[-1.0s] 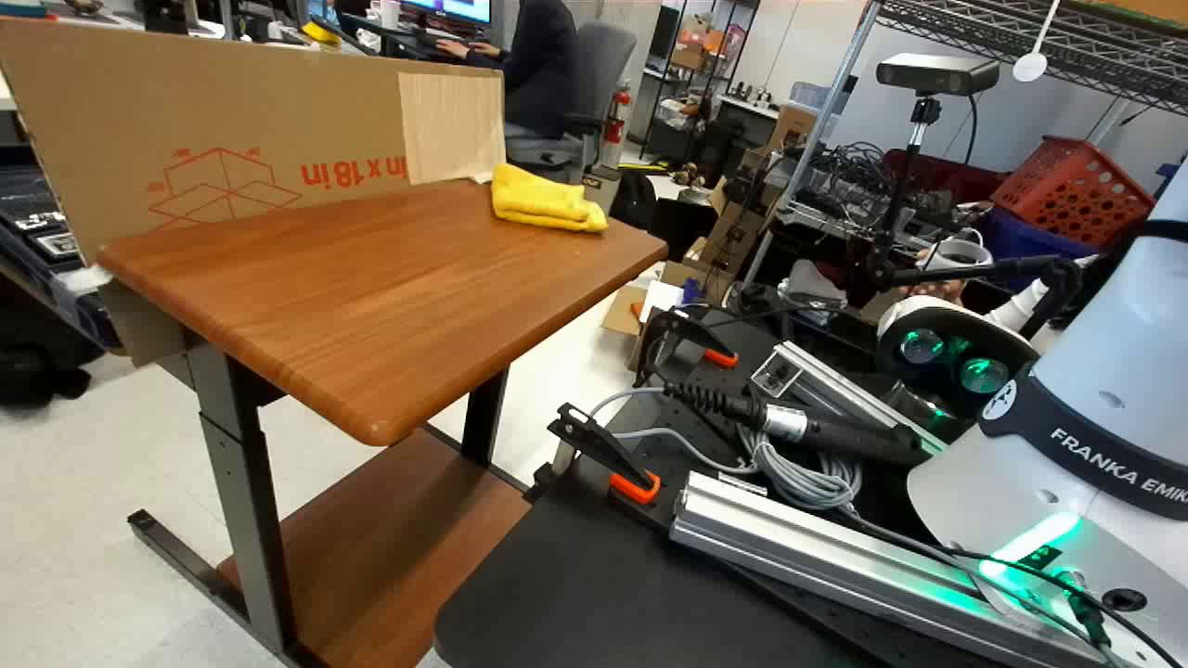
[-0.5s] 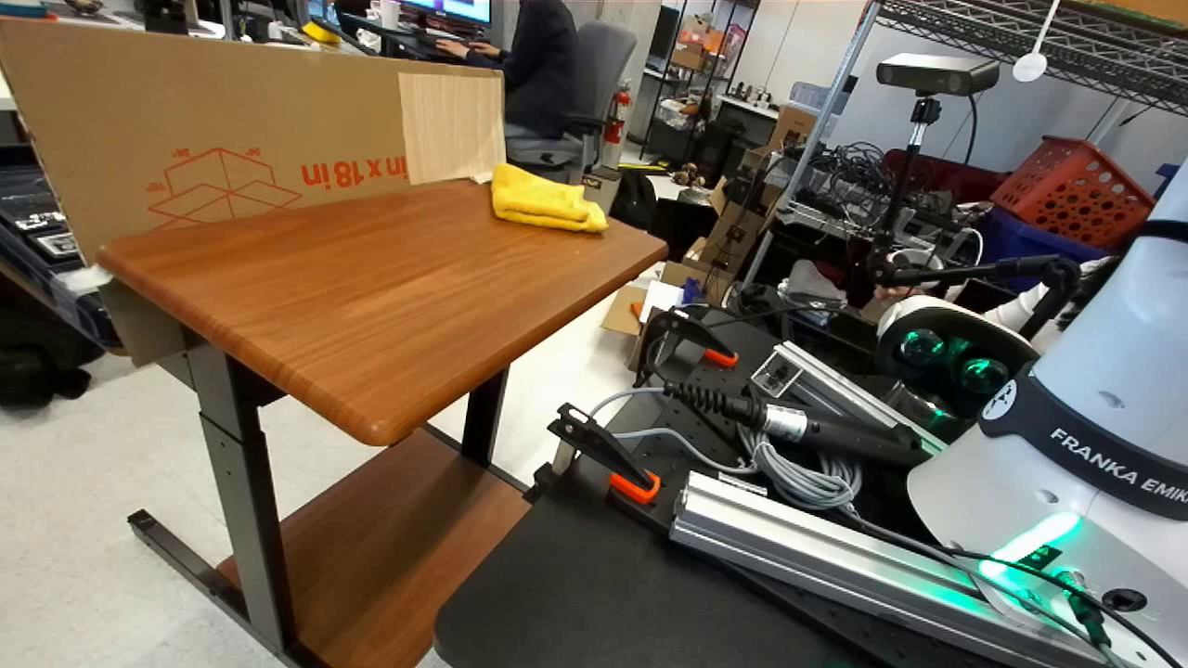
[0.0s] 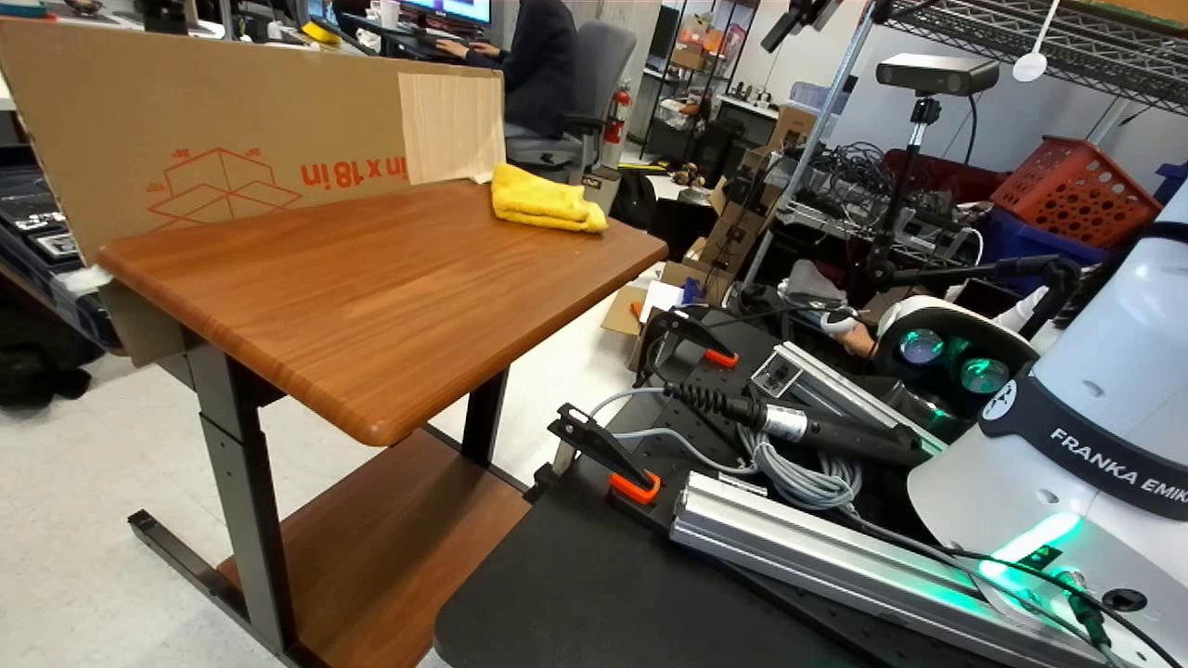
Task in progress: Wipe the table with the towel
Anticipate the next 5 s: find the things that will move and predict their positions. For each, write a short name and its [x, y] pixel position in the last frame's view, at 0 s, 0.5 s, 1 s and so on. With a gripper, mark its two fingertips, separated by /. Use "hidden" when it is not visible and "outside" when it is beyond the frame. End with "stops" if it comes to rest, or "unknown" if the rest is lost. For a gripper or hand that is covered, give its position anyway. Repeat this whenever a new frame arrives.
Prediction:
yellow towel: [546, 200] [546, 200] [546, 200] [546, 200] [546, 200] [546, 201] [549, 205] [553, 221] [524, 271] [496, 320] [483, 340]
gripper: [764, 49]/outside [746, 96]/[697, 55] [705, 90]/[654, 45] [635, 121]/[591, 88] [594, 166]/[556, 142] [552, 196]/[511, 177] [553, 208]/[513, 189] [566, 239]/[521, 225] [534, 270]/[472, 257] [546, 340]/[462, 343] [510, 374]/[415, 376]

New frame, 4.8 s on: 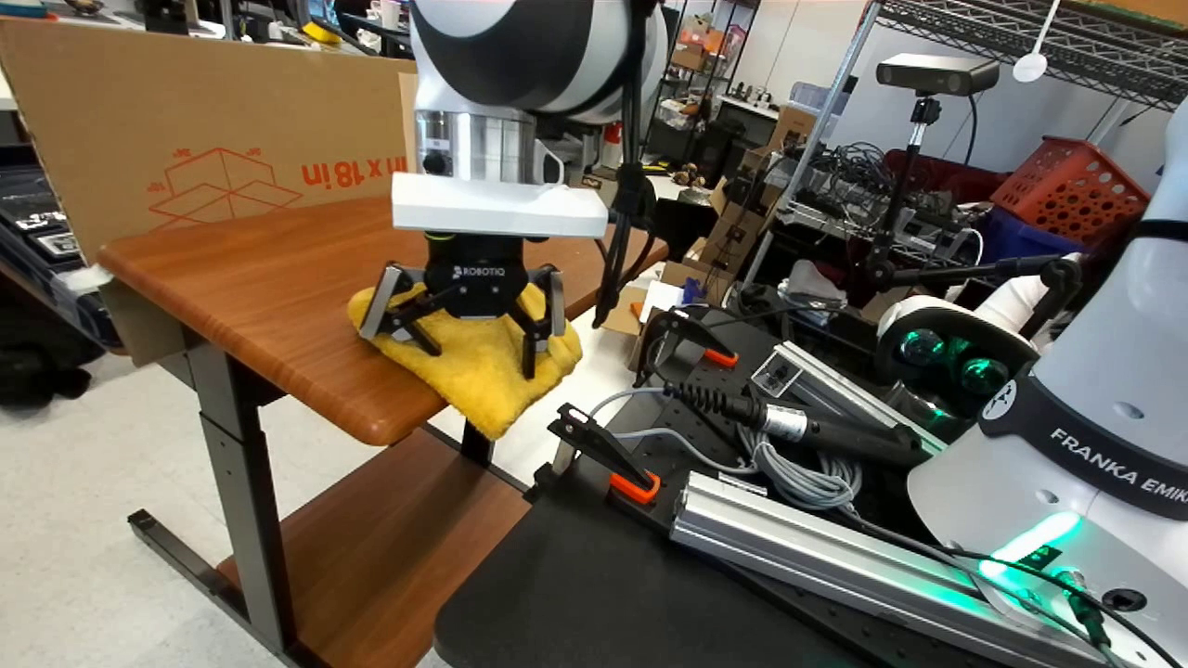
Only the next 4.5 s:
yellow towel: [472, 349] [499, 327] [528, 304] [549, 258] [567, 214] [569, 198] [539, 193] [508, 207] [499, 212] [499, 212]
gripper: [522, 373]/[426, 379] [522, 365]/[432, 360] [549, 335]/[471, 321] [562, 267]/[504, 248] [578, 222]/[544, 199] [581, 208]/[563, 186] [523, 195]/[502, 170] [459, 226]/[420, 198] [459, 183]/[412, 147] [467, 170]/[418, 132]

